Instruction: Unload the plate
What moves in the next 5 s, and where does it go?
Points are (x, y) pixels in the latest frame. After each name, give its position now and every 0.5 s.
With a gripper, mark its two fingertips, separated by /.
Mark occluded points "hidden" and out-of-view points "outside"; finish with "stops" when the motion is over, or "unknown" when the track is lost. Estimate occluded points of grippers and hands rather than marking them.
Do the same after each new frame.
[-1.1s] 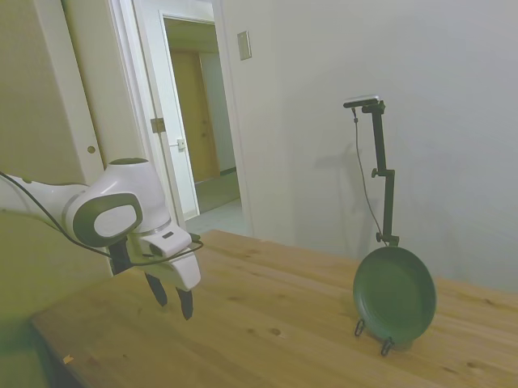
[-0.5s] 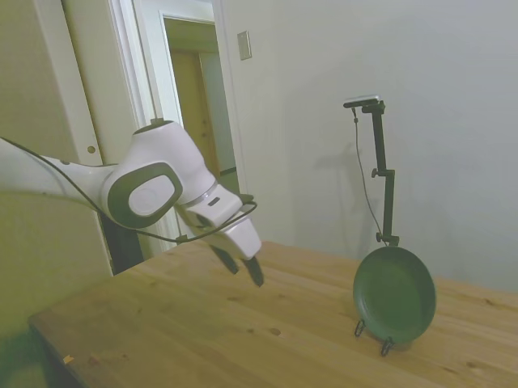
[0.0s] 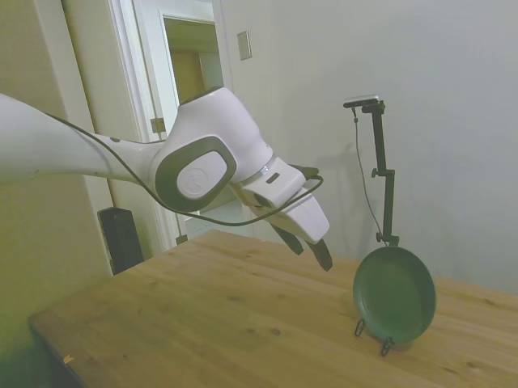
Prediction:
green plate: (394, 295) (394, 295) (394, 295) (394, 295) (394, 295) (395, 295) (396, 295) (399, 296) (412, 291) (410, 257) (368, 245)
black wire plate stand: (387, 309) (387, 309) (387, 309) (387, 309) (387, 309) (388, 309) (390, 309) (394, 311) (412, 314) (422, 316) (422, 316)
gripper: (327, 267)/(301, 252) (344, 255)/(319, 241) (383, 240)/(358, 225) (386, 244)/(365, 226) (403, 255)/(383, 234) (408, 260)/(389, 238) (410, 260)/(390, 238) (406, 258)/(393, 244) (402, 254)/(398, 249) (400, 226)/(400, 226) (340, 185)/(340, 185)

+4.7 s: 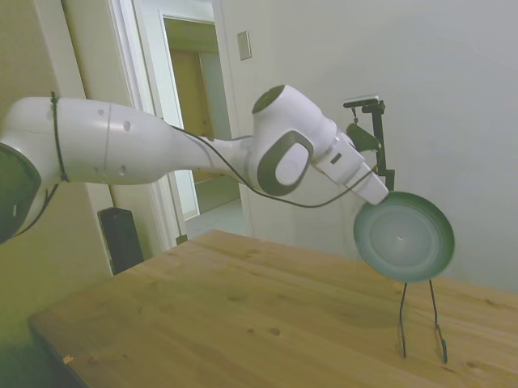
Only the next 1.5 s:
green plate: (404, 237) (344, 250) (325, 273) (332, 291)
gripper: (386, 199)/(386, 199) (314, 203)/(314, 203) (314, 251)/(314, 251) (313, 266)/(313, 266)

